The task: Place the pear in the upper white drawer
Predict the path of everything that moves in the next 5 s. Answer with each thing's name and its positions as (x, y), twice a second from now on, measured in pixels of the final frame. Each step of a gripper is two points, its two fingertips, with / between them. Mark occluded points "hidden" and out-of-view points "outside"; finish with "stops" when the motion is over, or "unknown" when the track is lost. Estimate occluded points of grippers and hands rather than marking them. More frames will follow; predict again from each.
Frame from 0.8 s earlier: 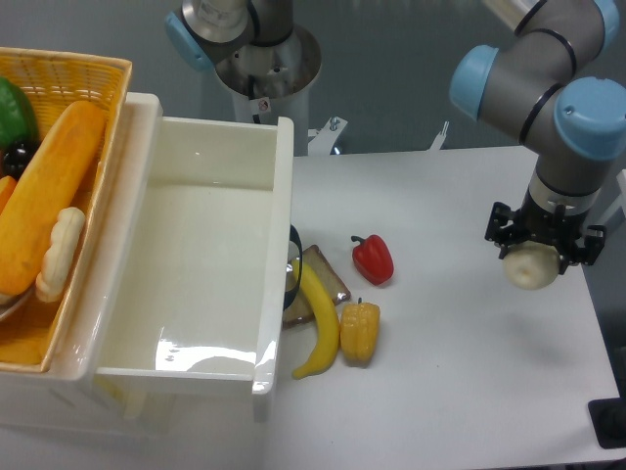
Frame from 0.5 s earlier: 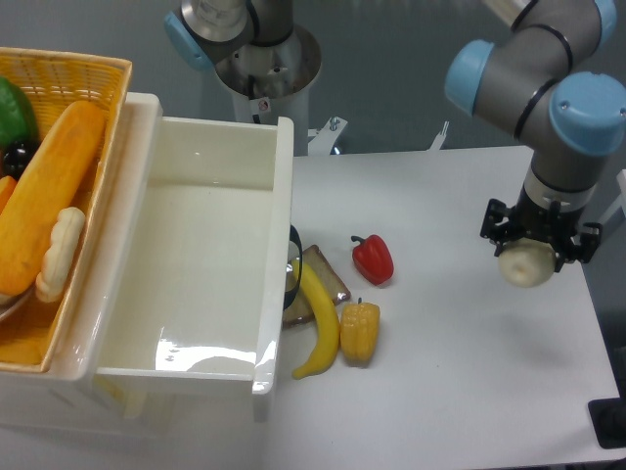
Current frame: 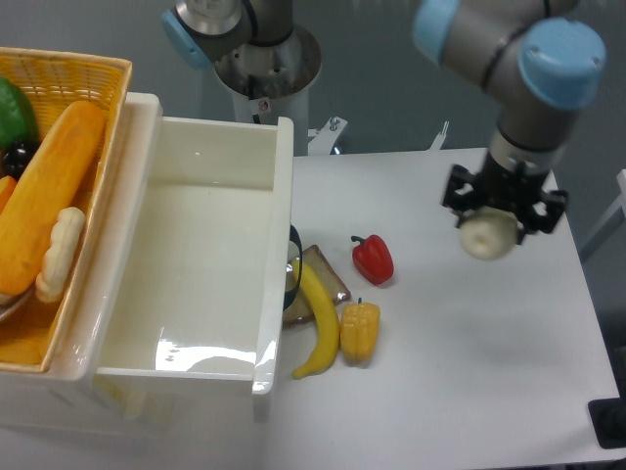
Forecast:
pale round pear: (488, 234) (398, 199) (294, 200) (235, 219) (213, 251) (196, 268) (166, 296) (136, 323) (119, 340) (125, 334) (131, 329)
gripper: (500, 234)/(491, 231) (400, 202)/(390, 199) (307, 198)/(296, 194) (228, 220)/(218, 214) (228, 259)/(217, 251) (217, 277)/(191, 257) (213, 280)/(176, 247) (218, 277)/(172, 236) (238, 240)/(186, 204) (383, 205)/(316, 186) (528, 224)/(462, 215)

